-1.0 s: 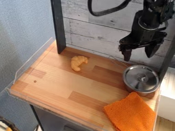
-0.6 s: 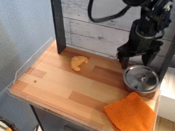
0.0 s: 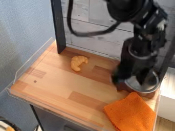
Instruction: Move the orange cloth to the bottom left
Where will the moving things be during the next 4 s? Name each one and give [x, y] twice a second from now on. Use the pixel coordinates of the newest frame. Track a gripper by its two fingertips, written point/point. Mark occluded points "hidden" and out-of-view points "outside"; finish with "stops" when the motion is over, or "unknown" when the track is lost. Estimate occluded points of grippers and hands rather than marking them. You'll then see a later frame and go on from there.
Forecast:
orange cloth: [130, 115] [130, 115] [129, 114] [128, 114] [109, 105] [89, 95] [65, 87] [49, 85] [46, 86]
black robot gripper: [119, 91]/[141, 85] [122, 112]/[143, 104] [121, 117]/[140, 108] [119, 122]/[137, 113] [101, 112]/[117, 103] [80, 103]/[95, 93] [59, 95]/[72, 84] [44, 93]/[56, 81] [41, 91]/[53, 79]

